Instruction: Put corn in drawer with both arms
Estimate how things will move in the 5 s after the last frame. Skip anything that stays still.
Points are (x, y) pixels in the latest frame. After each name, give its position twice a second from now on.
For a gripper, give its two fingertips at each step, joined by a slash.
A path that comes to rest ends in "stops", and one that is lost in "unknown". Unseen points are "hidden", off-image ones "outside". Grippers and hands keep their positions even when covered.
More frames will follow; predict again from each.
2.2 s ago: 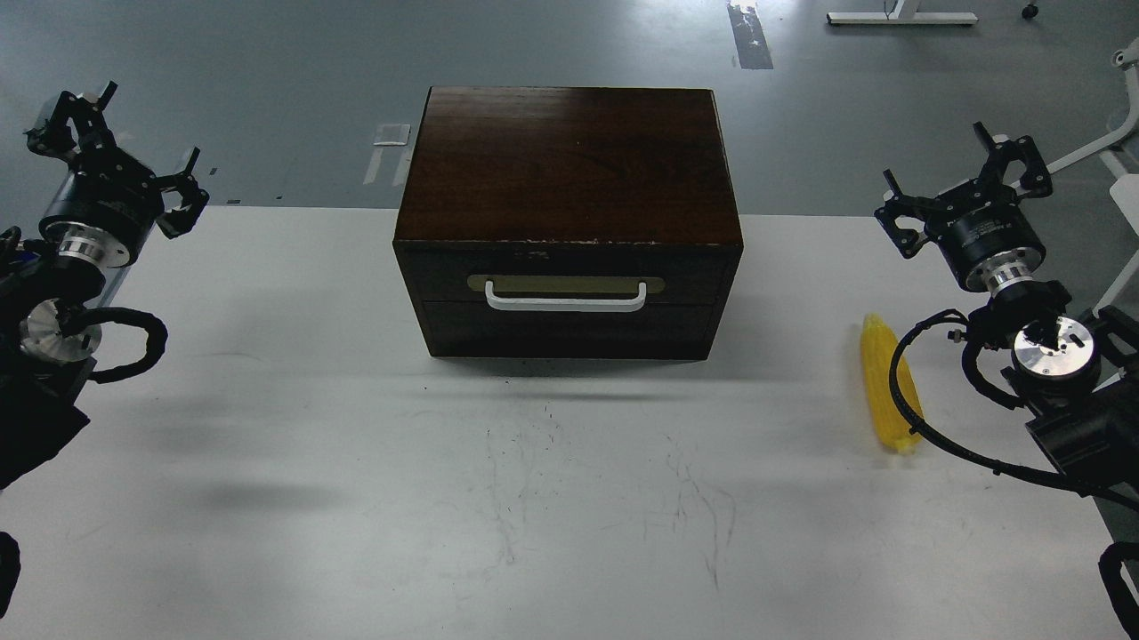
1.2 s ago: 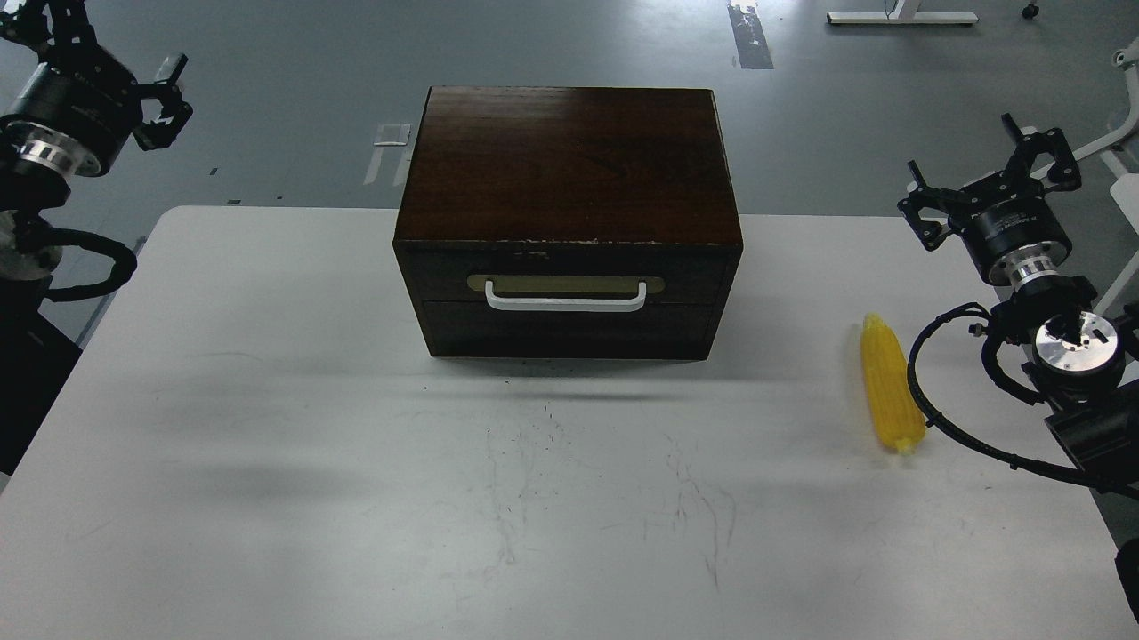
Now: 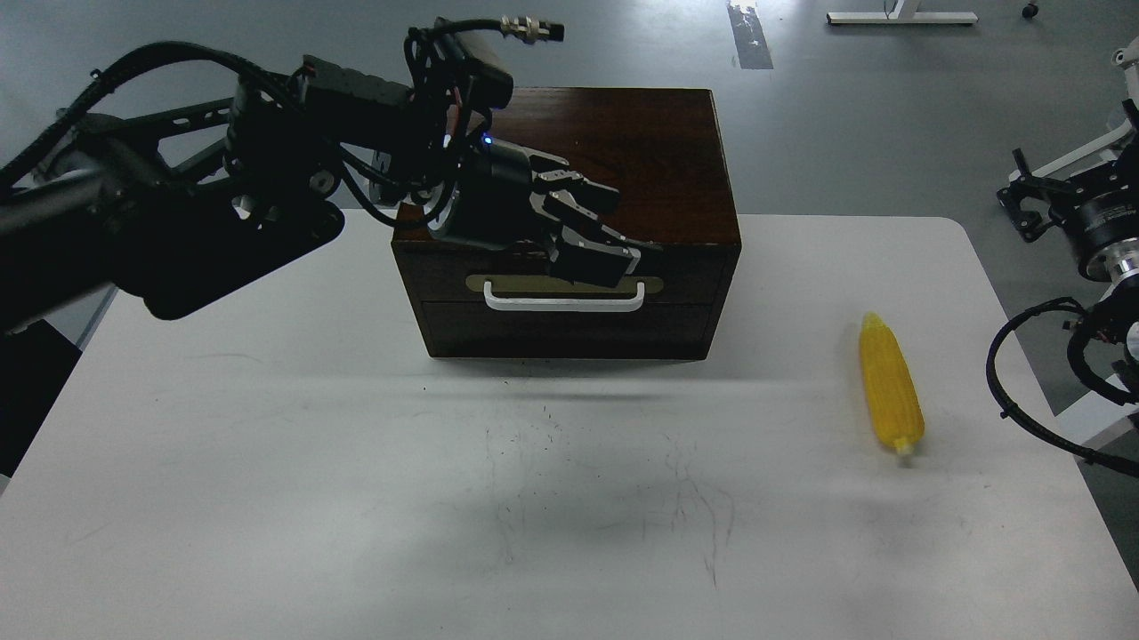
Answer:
dark wooden drawer with white handle: (566, 252) (566, 252) (565, 252) (566, 252) (565, 252) (566, 253) (567, 257) (568, 262) (567, 267) (566, 273) (564, 282)
robot's left gripper: (664, 254)/(626, 203) (624, 337)/(614, 277) (597, 331)/(590, 280) (581, 335)/(575, 288) (567, 333)/(565, 298) (563, 341)/(562, 308) (566, 348)/(565, 315) (566, 350)/(566, 317) (555, 357)/(555, 323) (558, 368)/(559, 335) (555, 380)/(557, 346)
robot's right gripper: (1128, 112)/(1026, 154) outside/(1057, 153) outside/(1055, 152) outside/(1058, 150) outside/(1054, 152) outside/(1087, 155) outside/(1093, 149) outside/(1094, 145) outside/(1106, 146) outside outside

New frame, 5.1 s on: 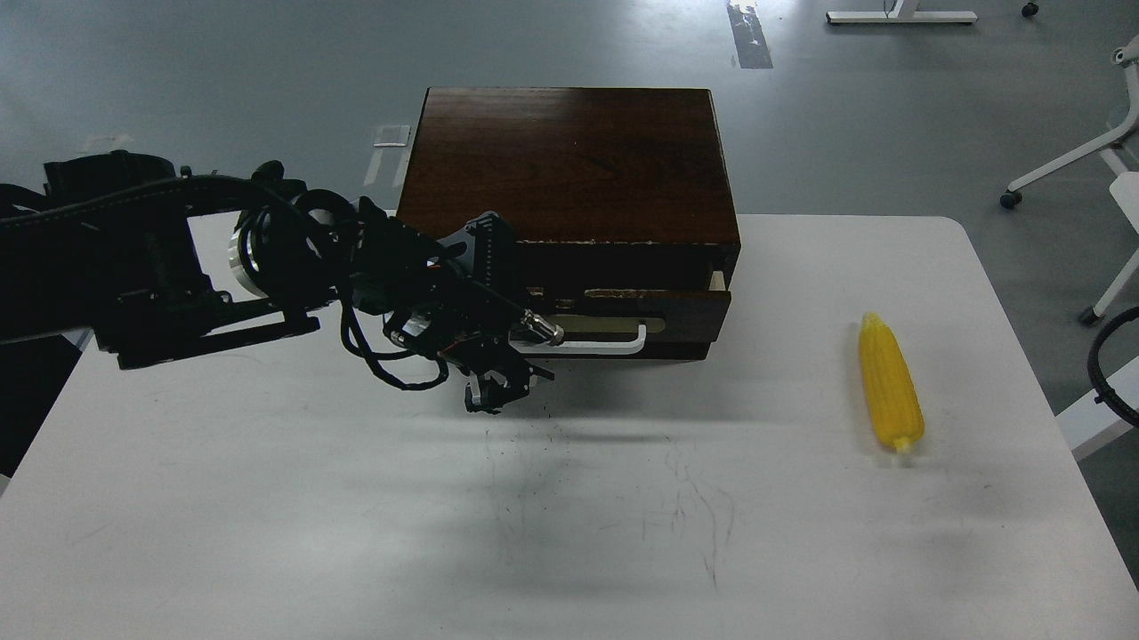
robot's left gripper: (550, 385)/(551, 351) (547, 402)/(549, 367) (552, 412)/(555, 377) (540, 435)/(547, 363) (550, 427)/(554, 389) (544, 442)/(550, 376) (542, 447)/(549, 376) (548, 421)/(550, 346) (568, 438)/(572, 349) (634, 287)/(588, 249) outside
robot's right gripper: outside outside outside outside outside outside outside outside outside outside outside/(1112, 143)

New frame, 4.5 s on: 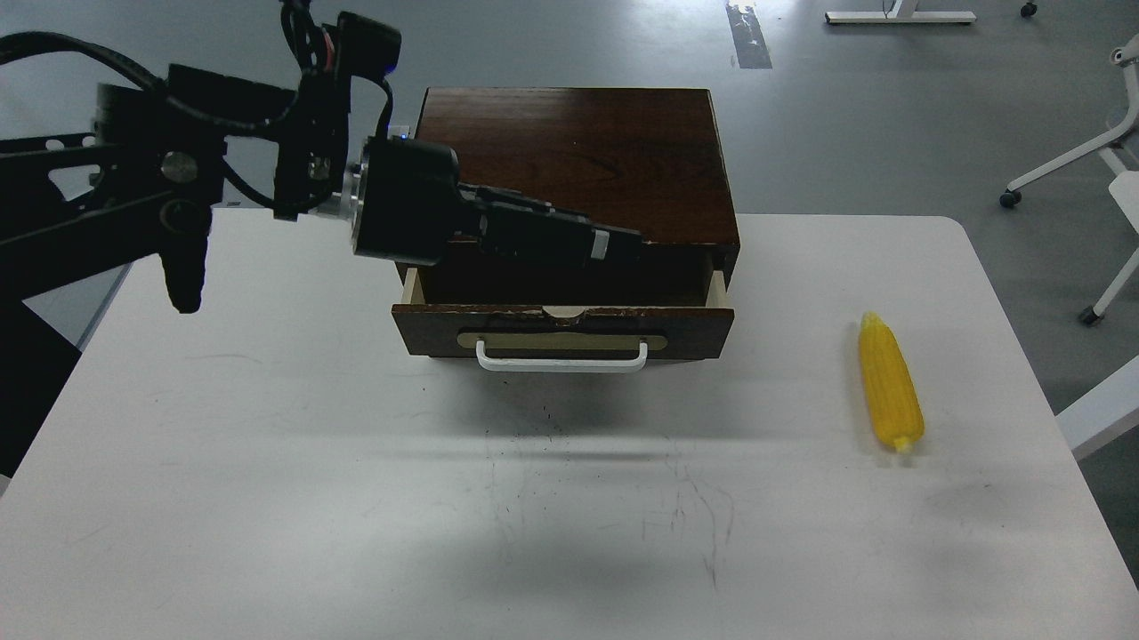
yellow corn cob: (892, 384) (892, 384) (892, 384) (892, 384) (892, 384) (914, 345) (844, 201) (697, 171) (622, 230) (609, 263) (619, 270)
robot's left gripper: (645, 237)/(597, 220) outside outside outside outside outside outside outside outside outside outside
robot's right gripper: outside (1117, 66)/(1096, 149) (959, 230)/(1016, 254) (889, 307)/(952, 321) (863, 348)/(906, 356) (893, 351)/(897, 352) (827, 129)/(828, 128) (628, 144)/(628, 144) (591, 235)/(593, 230) (590, 286)/(603, 244) (581, 294)/(599, 233)

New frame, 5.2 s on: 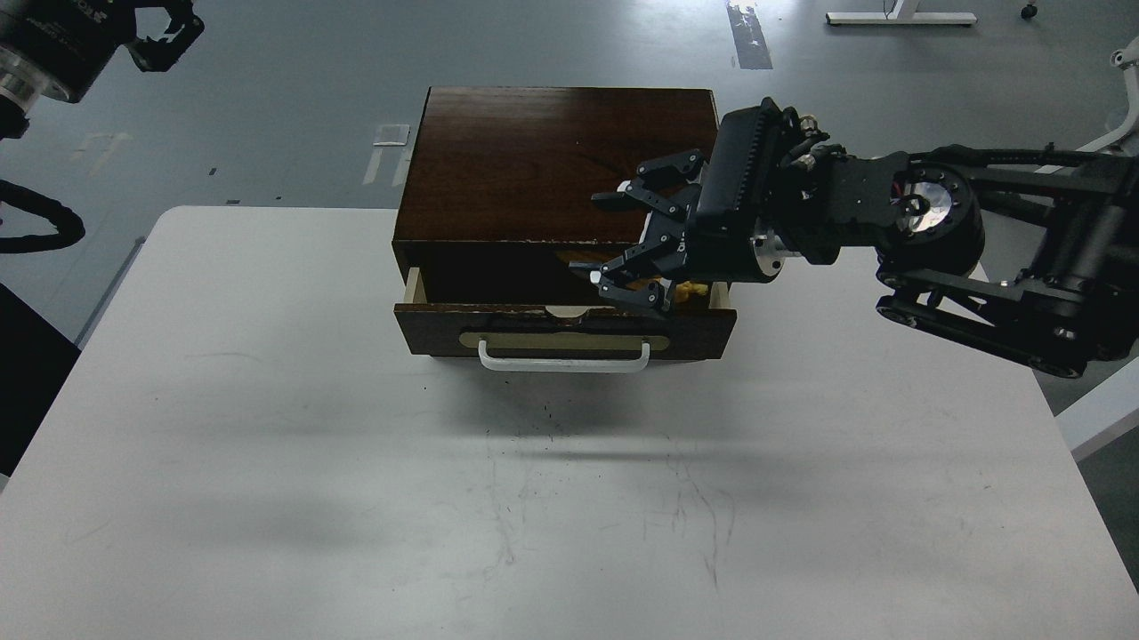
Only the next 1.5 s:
robot's left gripper: outside outside outside outside/(197, 12)
robot's right gripper: (577, 280)/(605, 196) outside/(760, 7) outside outside/(1019, 14)

